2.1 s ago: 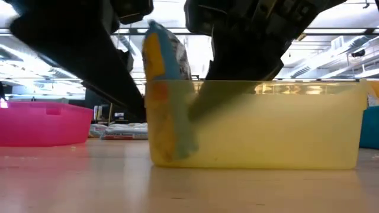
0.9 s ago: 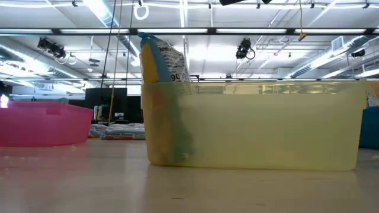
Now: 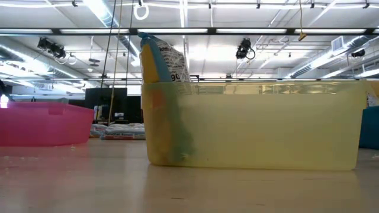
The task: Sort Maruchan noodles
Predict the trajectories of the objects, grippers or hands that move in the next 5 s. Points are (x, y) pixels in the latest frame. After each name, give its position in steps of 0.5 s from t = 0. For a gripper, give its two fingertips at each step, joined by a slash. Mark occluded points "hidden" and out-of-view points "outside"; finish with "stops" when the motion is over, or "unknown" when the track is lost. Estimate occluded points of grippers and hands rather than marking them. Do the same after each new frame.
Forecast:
blue and yellow ramen packet: (168, 99) (168, 99) (168, 99) (168, 99) (168, 99) (168, 99) (168, 99) (168, 99) (169, 99) (174, 100) (181, 100)
blue and yellow ramen packet: hidden (59, 0) hidden hidden hidden hidden hidden (238, 34) (244, 48) (243, 67) (235, 87)
left gripper: outside outside outside outside outside outside outside (63, 78)/(90, 82) (98, 112)/(120, 111) (123, 138)/(142, 134) (133, 150)/(151, 144)
right gripper: outside outside outside outside outside outside outside (224, 52)/(245, 62) (219, 71)/(247, 76) (212, 74)/(246, 75) (204, 61)/(243, 61)

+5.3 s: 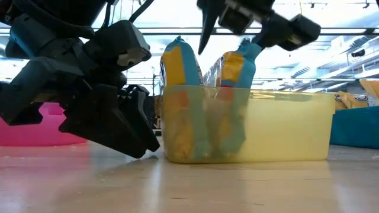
yellow translucent plastic bin: (246, 124) (252, 124) (255, 124) stops
blue and yellow ramen packet: (230, 99) (236, 99) (232, 100) (222, 101) (217, 102) stops
blue and yellow ramen packet: hidden (127, 131) (127, 131) (127, 131) (127, 131) (127, 131) (127, 131) (134, 125) (151, 70) (162, 6) (163, 21)
left gripper: (139, 157)/(156, 150) (148, 147)/(165, 143) (139, 127)/(154, 124) (118, 98)/(130, 98) (113, 59)/(121, 57) (125, 87)/(132, 84) (131, 129)/(138, 124) (127, 125)/(134, 120) (129, 67)/(135, 64) (129, 5)/(135, 3) (148, 0)/(154, 0)
right gripper: (200, 54)/(242, 52) (241, 80)/(248, 76) (257, 75)/(253, 71) (255, 50)/(256, 47) outside outside outside outside outside outside outside

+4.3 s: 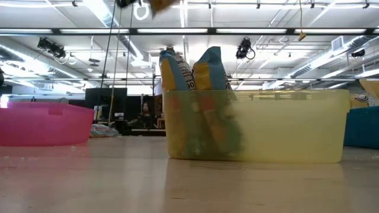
yellow translucent plastic bin: (256, 126) (256, 126) (256, 126) (256, 126) (256, 126) (256, 126) (256, 126) (255, 126) (249, 125) (238, 125) (236, 125)
blue and yellow ramen packet: (217, 102) (217, 102) (217, 102) (217, 102) (217, 102) (217, 102) (217, 102) (221, 103) (219, 105) (210, 106) (208, 106)
blue and yellow ramen packet: (162, 0) (163, 15) (170, 38) (179, 47) (187, 46) (203, 29) (262, 34) (279, 67) (265, 86) (251, 96) (252, 103)
left gripper: (121, 7)/(128, 4) (140, 2)/(147, 1) (154, 17)/(160, 16) (164, 28)/(170, 26) (168, 27)/(174, 25) (138, 20)/(155, 17) (100, 16)/(125, 17) (104, 54)/(116, 54) (127, 95)/(132, 92) (155, 121)/(160, 119) (160, 128)/(164, 125)
right gripper: outside outside outside (187, 40)/(179, 28) (189, 42)/(185, 32) (202, 25)/(203, 20) (247, 39)/(256, 34) (259, 74)/(276, 71) (243, 90)/(266, 90) (227, 100)/(256, 101) (213, 79)/(249, 82)

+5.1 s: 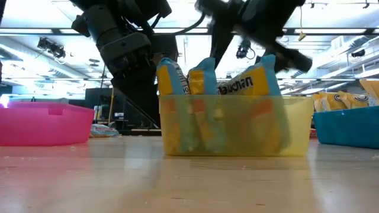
yellow translucent plastic bin: (236, 125) (242, 126) (240, 126) (225, 125) (223, 125) (216, 124) stops
blue and yellow ramen packet: (177, 106) (183, 108) (177, 108) (158, 102) (153, 100) (129, 95) (133, 95) stops
blue and yellow ramen packet: (207, 106) (212, 107) (209, 107) (193, 101) (190, 99) (172, 93) (175, 95) stops
blue and yellow ramen packet: (253, 105) (258, 105) (253, 106) (230, 89) (232, 98) (219, 87) (221, 93) stops
blue and yellow ramen packet: (101, 131) (101, 131) (101, 131) (101, 131) (101, 131) (101, 131) (101, 131) (101, 131) (102, 130) (103, 130) (110, 121)
left gripper: (159, 128)/(164, 125) (167, 126)/(171, 124) (162, 125)/(167, 123) (137, 126)/(143, 123) (132, 122)/(138, 119) (107, 106)/(115, 104) (105, 95)/(112, 94) (108, 90)/(116, 89) (104, 103)/(115, 103) (100, 117)/(113, 117) (107, 115)/(118, 114)
right gripper: (211, 73)/(248, 77) (255, 58)/(259, 53) (269, 117)/(264, 112) (240, 82)/(234, 77) (259, 126)/(252, 119) (246, 116)/(240, 110) (233, 55)/(229, 50) (235, 23)/(232, 20) (254, 20)/(250, 17) (274, 17)/(269, 14) (285, 15)/(281, 12)

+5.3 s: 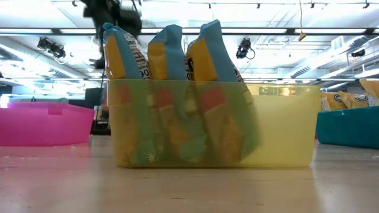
yellow translucent plastic bin: (213, 124) (213, 124) (213, 124) (213, 124) (213, 124) (213, 124) (214, 124) (214, 124) (210, 124) (200, 124) (199, 124)
blue and yellow ramen packet: (133, 95) (133, 95) (133, 95) (133, 95) (133, 95) (133, 95) (133, 95) (134, 95) (129, 95) (116, 96) (113, 96)
blue and yellow ramen packet: (175, 95) (175, 95) (175, 95) (175, 95) (175, 95) (175, 95) (176, 95) (177, 95) (172, 95) (157, 95) (156, 95)
blue and yellow ramen packet: (221, 93) (221, 93) (221, 93) (221, 93) (221, 93) (221, 94) (223, 94) (224, 95) (219, 95) (205, 94) (203, 94)
blue and yellow ramen packet: (121, 108) hidden hidden hidden hidden hidden hidden hidden (275, 104) (269, 102) (268, 101)
left gripper: (120, 99)/(127, 98) outside outside outside outside outside outside outside (69, 59)/(75, 57) (75, 80)/(82, 78) (89, 87)/(96, 84)
right gripper: outside outside outside outside outside outside outside outside (253, 85)/(275, 87) (268, 61)/(279, 61) (295, 80)/(293, 76)

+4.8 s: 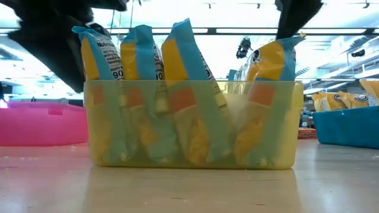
yellow translucent plastic bin: (194, 124) (203, 124) (220, 124) (223, 124) (195, 123) (187, 122) stops
blue and yellow ramen packet: (108, 96) (118, 91) (124, 90) (126, 89) (92, 79) (79, 76) (79, 76) (79, 76) (79, 76) (76, 77) (75, 77)
blue and yellow ramen packet: (148, 95) (165, 90) (171, 88) (172, 88) (146, 78) (137, 75) (137, 75) (137, 75) (137, 75) (135, 76) (133, 76)
blue and yellow ramen packet: (196, 93) (220, 88) (227, 87) (229, 86) (211, 76) (207, 73) (207, 73) (207, 73) (207, 73) (204, 74) (201, 75)
blue and yellow ramen packet: (265, 102) (281, 95) (283, 94) (283, 93) (272, 85) (271, 83) (271, 83) (271, 83) (271, 83) (267, 84) (264, 85)
red ramen packet: (302, 133) hidden hidden hidden hidden hidden hidden hidden (356, 145) hidden hidden
left gripper: (78, 93)/(85, 90) (98, 83)/(105, 81) (98, 79)/(105, 77) (117, 80)/(124, 77) (105, 82)/(113, 80) (121, 30)/(129, 27) outside outside outside outside outside
right gripper: (277, 46)/(282, 45) (309, 83)/(303, 79) (286, 50)/(280, 46) (297, 74)/(290, 70) (290, 90)/(282, 86) (298, 46)/(293, 39) outside outside (377, 130)/(367, 121) (299, 93)/(301, 90) (247, 86)/(258, 86)

